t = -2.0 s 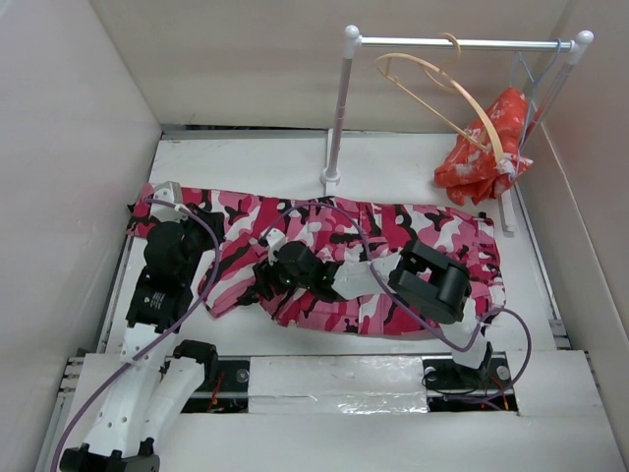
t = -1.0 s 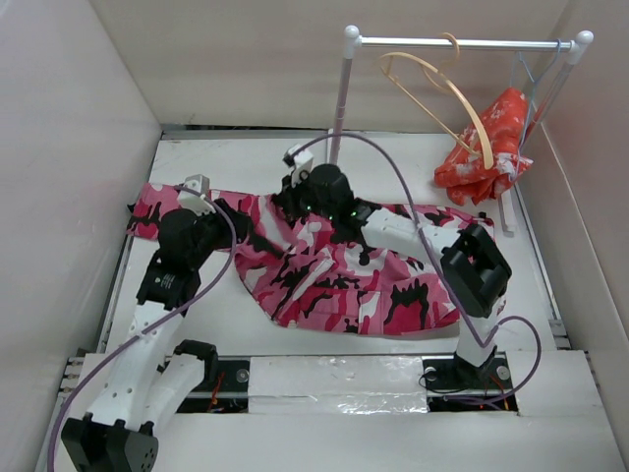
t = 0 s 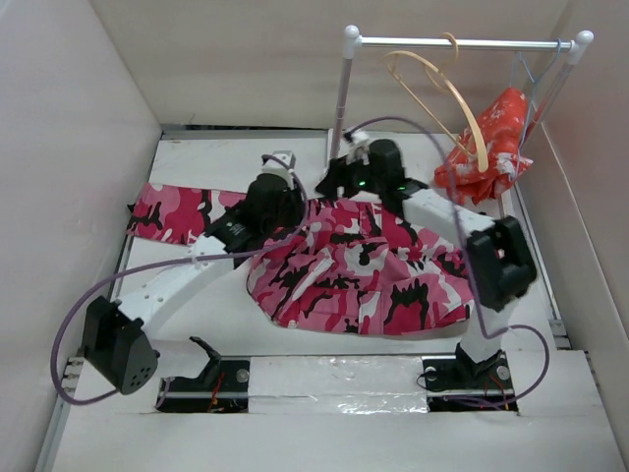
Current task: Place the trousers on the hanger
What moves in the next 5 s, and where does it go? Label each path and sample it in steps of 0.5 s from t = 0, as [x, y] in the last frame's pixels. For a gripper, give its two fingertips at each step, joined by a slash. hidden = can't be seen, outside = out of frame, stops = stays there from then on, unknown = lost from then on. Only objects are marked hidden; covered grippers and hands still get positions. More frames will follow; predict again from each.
pink camouflage trousers: [344, 256] [344, 256] [344, 256] [344, 255] [341, 254] [332, 254] [319, 247] [319, 247] [318, 248] [325, 246] [331, 257]
robot's left gripper: [296, 207]/[305, 207] [309, 225]/[319, 227] [305, 225]/[316, 228] [302, 223]/[305, 224] [239, 167]/[243, 166] [148, 213]/[151, 211] [156, 223]/[159, 221] [131, 239]/[133, 237] [119, 245]/[121, 243] [115, 247]/[117, 245] [109, 249]/[110, 246]
robot's right gripper: [315, 189]/[328, 183] [393, 209]/[393, 209] [395, 218]/[397, 217] [398, 223]/[400, 222] [420, 258]/[434, 260] [416, 235]/[429, 241] [406, 203]/[419, 210] [487, 245]/[487, 245] [464, 264]/[479, 278] [500, 256]/[500, 256] [517, 265]/[517, 265]

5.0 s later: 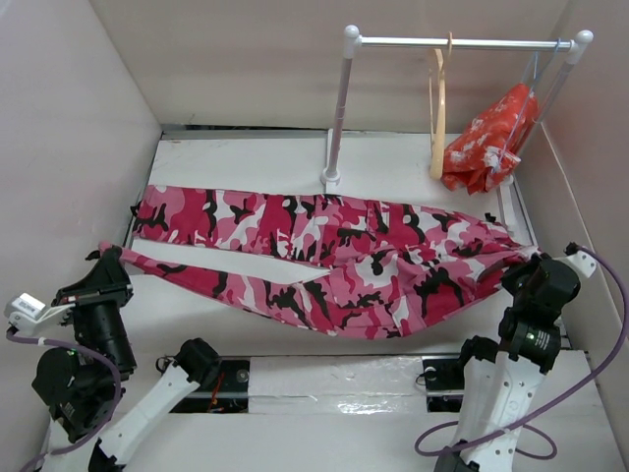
pink camouflage trousers: [331, 257] [335, 256] [330, 241] [328, 228] [323, 221] [324, 221] [324, 221] [324, 221] [324, 221] [327, 230] [316, 260]
wooden hanger: [438, 106] [434, 108] [432, 106] [430, 105] [427, 105] [425, 101] stops
robot's left gripper: [109, 249]/[110, 246] [158, 210]/[161, 207] [117, 231]/[118, 228] [120, 203]/[122, 200] [136, 179]/[138, 177] [129, 191]/[146, 175] [147, 231]/[163, 214] [172, 248]/[188, 231] [179, 238]/[181, 236] [169, 238]/[171, 236] [148, 259]/[161, 242]
robot's right gripper: [517, 265]/[517, 265] [507, 252]/[507, 252] [509, 238]/[509, 238] [498, 199]/[498, 199] [487, 189]/[488, 190] [476, 167]/[500, 184] [466, 224]/[467, 225] [449, 240]/[459, 249] [460, 236]/[460, 236] [471, 251]/[471, 251] [472, 259]/[493, 279]

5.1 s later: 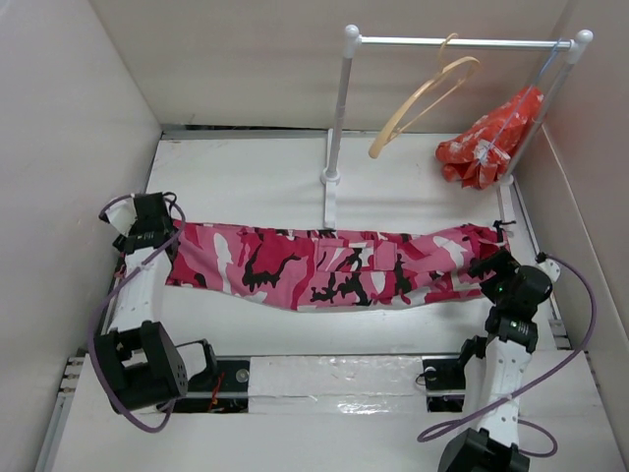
pink camouflage trousers: [313, 265] [315, 264] [317, 261] [302, 253] [297, 239] [313, 228] [314, 256] [293, 269] [269, 279] stops
robot's left gripper: [148, 254]/[161, 236] [229, 214]/[237, 209] [321, 274]/[327, 274] [310, 294]/[312, 294] [329, 290]/[332, 290] [379, 289]/[382, 289] [321, 250]/[337, 248] [229, 240]/[237, 235] [220, 239]/[229, 233] [291, 265]/[305, 262] [324, 297]/[333, 297]
robot's right gripper: [474, 262]/[496, 284] [481, 260]/[497, 284] [492, 248]/[492, 248] [434, 225]/[434, 225] [394, 195]/[394, 195] [407, 171]/[407, 171] [353, 167]/[353, 167] [252, 198]/[252, 198] [210, 279]/[232, 260] [328, 289]/[328, 289] [356, 313]/[356, 313]

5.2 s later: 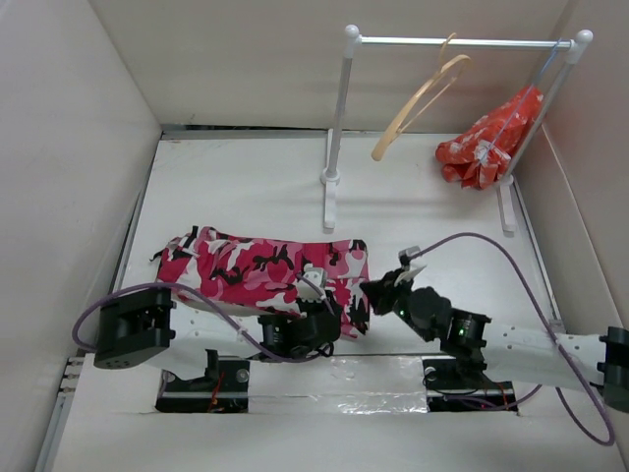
wooden hanger: [424, 100] [424, 100] [424, 100] [424, 100] [425, 100] [427, 100] [432, 93] [437, 85] [435, 102] [422, 165] [414, 206]
robot's left gripper: [335, 305]/[341, 305] [356, 309]/[361, 310] [370, 310]/[375, 311] [354, 295]/[360, 296] [331, 258]/[338, 259] [319, 243]/[322, 244] [318, 246]/[324, 247] [316, 245]/[327, 247] [314, 243]/[329, 246] [334, 229]/[352, 233] [383, 208]/[405, 214]
robot's right gripper: [361, 283]/[361, 283] [372, 247]/[372, 247] [353, 243]/[353, 243] [356, 246]/[356, 246] [365, 195]/[367, 194] [395, 117]/[422, 112] [394, 111]/[408, 110] [392, 117]/[393, 117] [397, 147]/[398, 146] [393, 198]/[394, 198] [386, 259]/[386, 259]

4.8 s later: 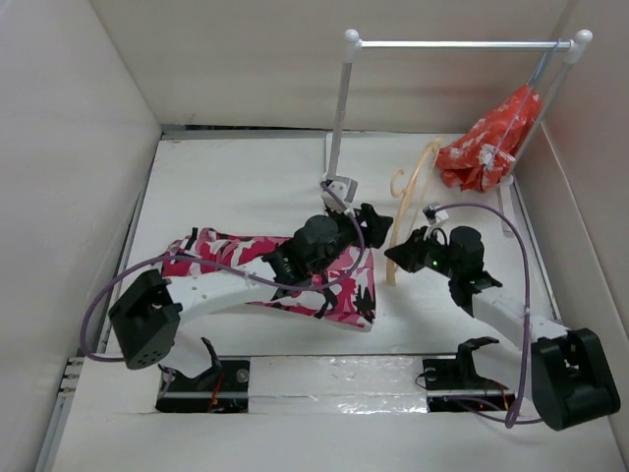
pink camouflage trousers: [271, 274] [271, 274] [271, 274] [271, 274] [271, 274] [274, 273] [293, 266] [325, 258] [333, 259] [334, 263] [343, 260]
wooden hanger: [413, 204] [415, 211] [407, 228] [387, 257] [376, 272] [373, 272] [365, 272] [346, 276] [327, 276] [323, 274] [332, 264]
robot's left gripper: [370, 212]/[391, 218] [384, 206]/[402, 210] [392, 207]/[395, 207] [366, 238]/[369, 238] [353, 248]/[355, 247] [347, 246]/[349, 245] [344, 251]/[346, 250] [317, 256]/[319, 256] [306, 252]/[308, 252] [310, 243]/[313, 243] [329, 215]/[332, 215]
robot's right gripper: [384, 250]/[385, 250] [386, 263]/[386, 263] [385, 272]/[385, 272] [390, 266]/[394, 262] [369, 278]/[379, 272] [355, 282]/[364, 277] [378, 259]/[378, 259] [417, 246]/[417, 246] [422, 255]/[422, 255] [423, 259]/[423, 259] [393, 233]/[409, 223]

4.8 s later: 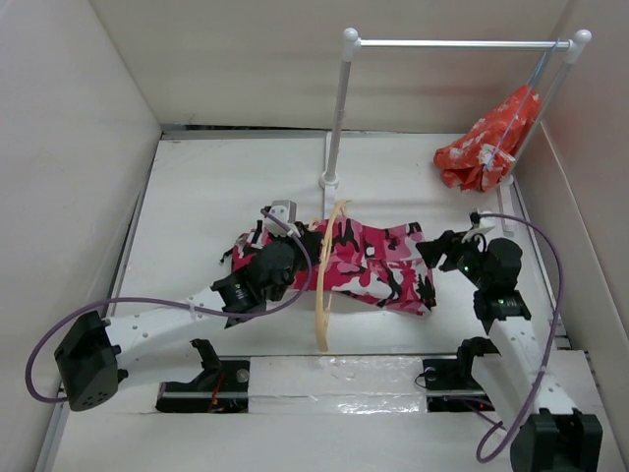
pink camouflage trousers: [337, 263] [351, 257] [360, 245] [362, 230] [362, 217] [404, 159] [396, 137] [394, 130] [406, 128] [399, 153] [401, 153]
wooden hanger: [326, 269] [340, 255] [348, 240] [358, 224] [372, 204] [405, 132] [404, 111] [404, 105] [412, 104] [410, 110] [411, 109]
robot's left gripper: [319, 231]/[321, 231] [337, 206]/[340, 206] [344, 204]/[347, 204] [360, 179]/[368, 181] [344, 148]/[380, 158] [320, 192]/[349, 197] [319, 220]/[347, 225] [320, 224]/[348, 229] [320, 224]/[348, 230] [321, 226]/[350, 232] [325, 228]/[353, 235]
robot's right gripper: [415, 244]/[431, 241] [343, 264]/[358, 249] [327, 261]/[330, 258] [338, 242]/[339, 241] [360, 212]/[361, 212] [387, 136]/[388, 137] [390, 110]/[391, 110] [392, 104]/[393, 105] [403, 101]/[404, 102] [402, 107]/[414, 108] [426, 169]/[453, 162]

